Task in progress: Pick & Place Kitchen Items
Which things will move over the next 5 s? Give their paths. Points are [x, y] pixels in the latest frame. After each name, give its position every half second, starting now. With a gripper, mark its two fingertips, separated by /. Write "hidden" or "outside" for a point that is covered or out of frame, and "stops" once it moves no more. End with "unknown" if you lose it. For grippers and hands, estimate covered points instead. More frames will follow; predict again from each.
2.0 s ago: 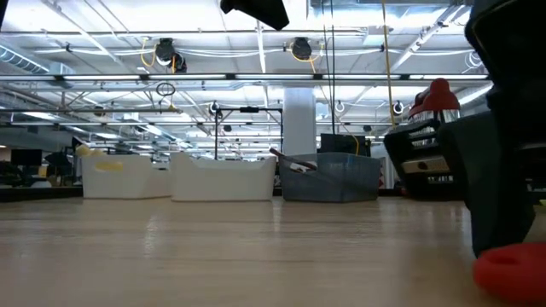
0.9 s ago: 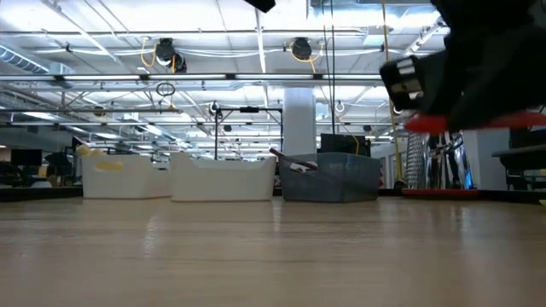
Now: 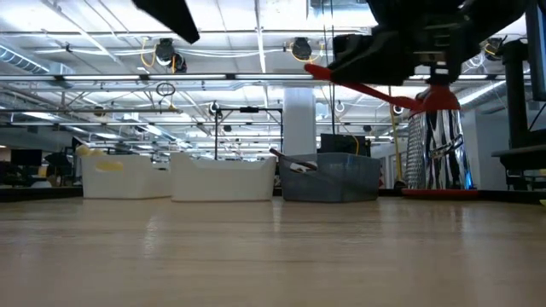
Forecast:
red plastic utensil: [365, 89] [331, 98] [317, 134] [317, 158] [319, 172] stops
robot's left gripper: [197, 40]/[198, 38] [197, 80]/[199, 75] [202, 85]/[204, 81] stops
robot's right gripper: [336, 79]/[331, 78] [305, 83]/[302, 82] [293, 123]/[291, 121] [297, 143]/[295, 142] [297, 143]/[295, 141] [294, 137]/[293, 136] [286, 116]/[284, 116] [312, 102]/[304, 109] [437, 131]/[423, 149] outside outside

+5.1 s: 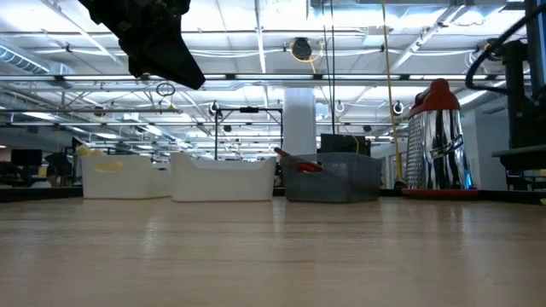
lime green plastic utensil: [543, 202] [540, 204] [514, 188] [434, 124] [345, 55] [327, 59] [313, 60] [311, 54] [309, 53] [311, 73] [305, 84]
robot's left gripper: [202, 85]/[205, 80] [202, 85]/[205, 80] [203, 84]/[206, 79] [223, 60]/[225, 54] [262, 54]/[265, 49] [304, 83]/[309, 79] [313, 87]/[318, 81] [315, 79]/[323, 66] [316, 82]/[319, 79] [316, 98]/[318, 93] [316, 95]/[317, 90]
robot's right gripper: outside outside outside [416, 118]/[415, 119] [338, 43]/[337, 45] [318, 53]/[319, 55] [314, 60]/[315, 62] [311, 38]/[311, 41] [311, 53]/[312, 55] [331, 95]/[333, 97] [343, 105]/[344, 108]

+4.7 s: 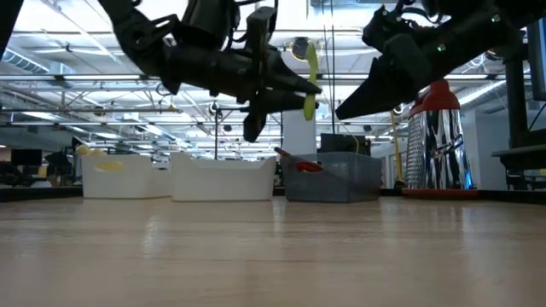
lime green plastic utensil: [311, 81] [301, 86] [305, 100] [320, 120] [323, 136] [324, 151] [326, 158] [328, 162] stops
robot's left gripper: [316, 97]/[317, 91] [296, 100]/[300, 93] [299, 80]/[301, 76] [312, 127]/[315, 123] [304, 140]/[310, 132] [304, 148]/[309, 142] [311, 147]/[316, 142] [304, 138]/[310, 130] [275, 79]/[279, 75] outside [171, 29]/[168, 23]
robot's right gripper: [344, 110]/[345, 112] [344, 105]/[345, 109] [337, 99]/[339, 103] [345, 112]/[348, 116] [347, 115]/[349, 118] [343, 118]/[346, 120] [343, 119]/[346, 121] [343, 120]/[347, 122] [361, 88]/[362, 93] [396, 40]/[393, 46] [421, 28]/[420, 28]

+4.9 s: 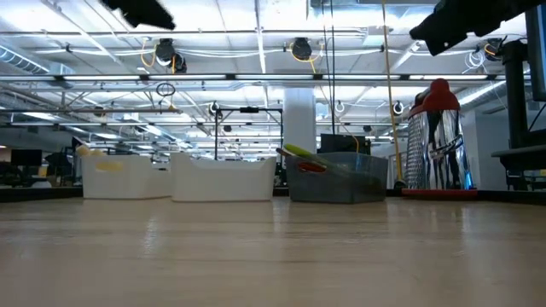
robot's left gripper: [180, 25]/[177, 19] [143, 31]/[138, 24] [125, 30]/[119, 24] [134, 59]/[129, 55] stops
robot's right gripper: [415, 33]/[414, 33] [434, 22]/[434, 22] [454, 28]/[454, 28] [461, 36]/[461, 36] [457, 56]/[457, 56] [454, 65]/[454, 65] stops

